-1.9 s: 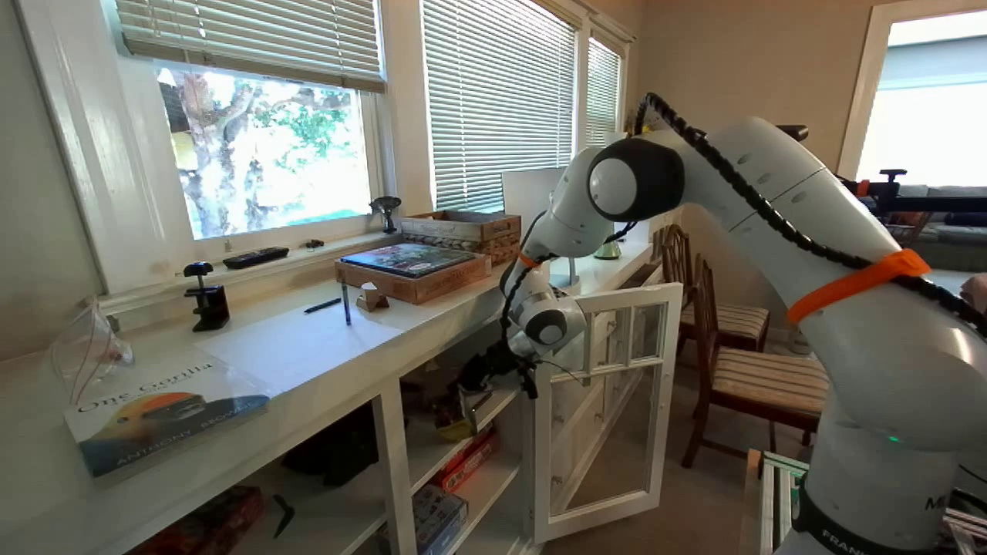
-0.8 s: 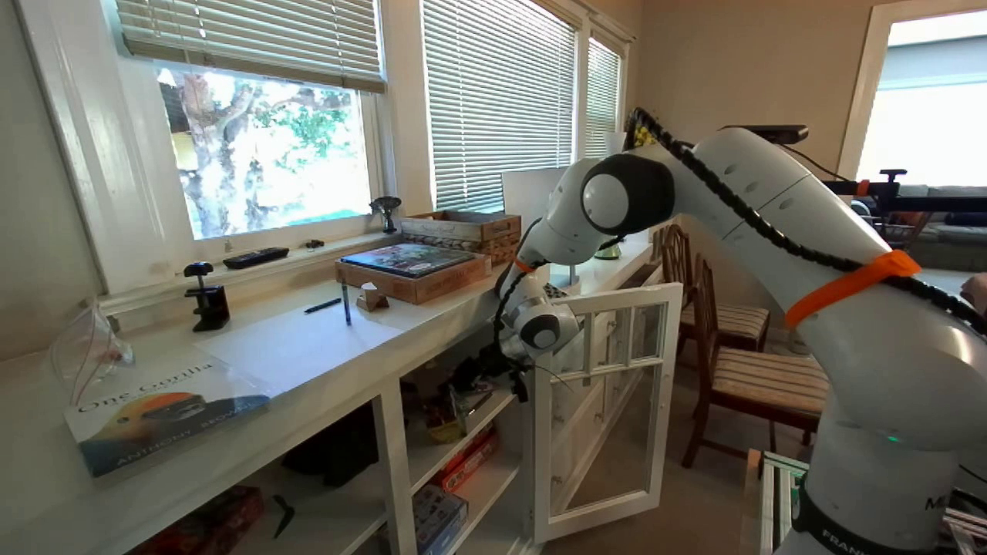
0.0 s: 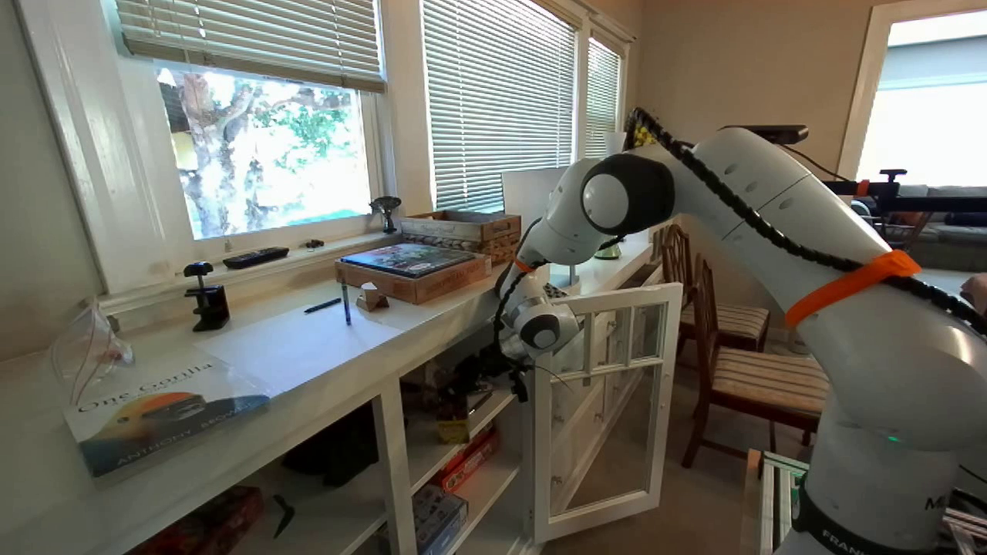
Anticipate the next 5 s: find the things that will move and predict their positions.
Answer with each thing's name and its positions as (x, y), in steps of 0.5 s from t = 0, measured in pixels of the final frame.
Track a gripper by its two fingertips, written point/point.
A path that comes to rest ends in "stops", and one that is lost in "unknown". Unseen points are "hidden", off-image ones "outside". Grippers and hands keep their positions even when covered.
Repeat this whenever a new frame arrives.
gripper: (441, 388)/(440, 397) (446, 381)/(444, 400) (447, 381)/(445, 400) (450, 381)/(451, 402) (452, 376)/(452, 401) (459, 373)/(458, 399) (466, 369)/(464, 395) (478, 365)/(473, 391) (491, 385)/(483, 410) (497, 398)/(487, 421) (504, 408)/(490, 429)

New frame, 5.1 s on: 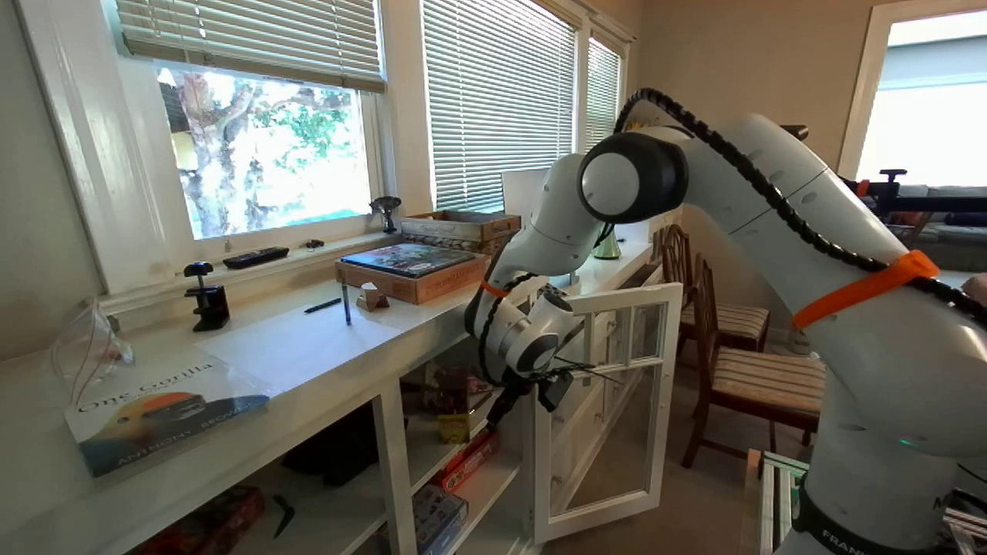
gripper: (506, 410)/(491, 430) (511, 406)/(493, 426) (513, 403)/(493, 421) (509, 410)/(489, 426) (508, 413)/(488, 428) (507, 412)/(488, 429) (508, 410)/(491, 428) (505, 428)/(488, 449) (505, 430)/(487, 454) (502, 429)/(483, 451) (502, 425)/(483, 446)

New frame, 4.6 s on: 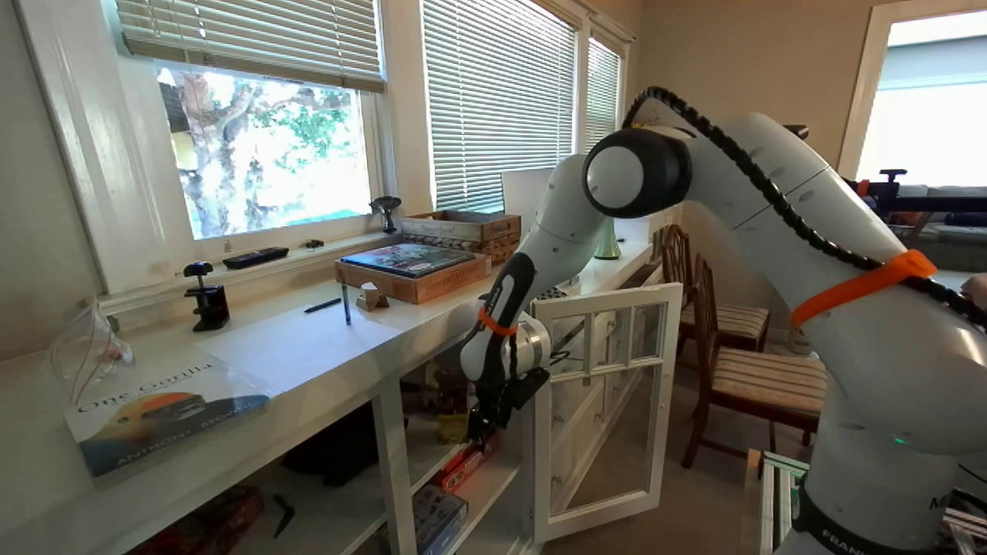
gripper: (502, 429)/(482, 450) (503, 424)/(484, 445) (496, 424)/(490, 435) (487, 426)/(487, 426) (479, 433)/(479, 433) (472, 437)/(472, 438) (473, 434)/(473, 434) (470, 430)/(470, 430) (461, 436)/(461, 437) (449, 444)/(449, 444) (449, 443)/(449, 444)

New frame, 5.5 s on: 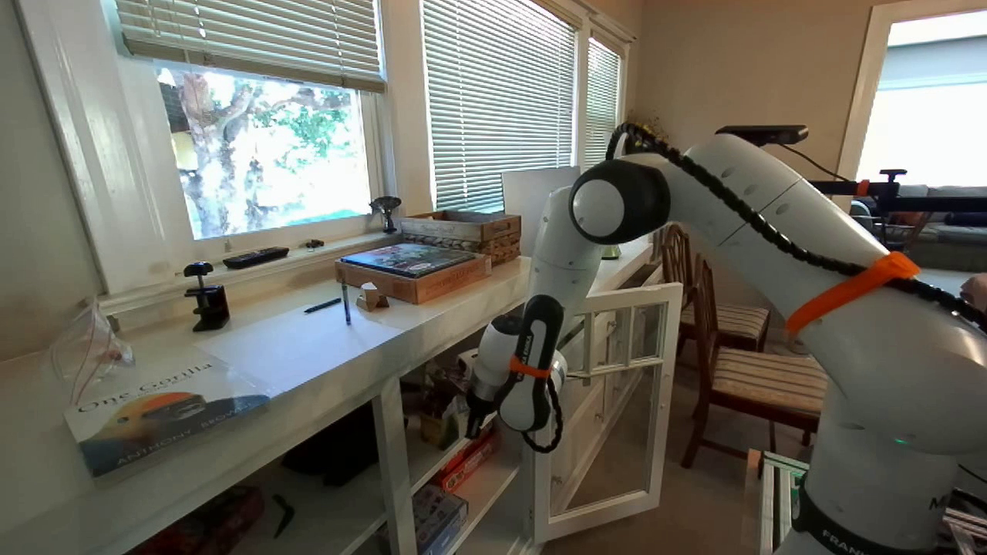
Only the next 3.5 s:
gripper: (468, 437)/(467, 437) (489, 441)/(489, 441) (487, 432)/(487, 432) (491, 416)/(491, 417) (487, 383)/(486, 383) (499, 365)/(492, 372) (516, 352)/(499, 368) (517, 348)/(498, 366)

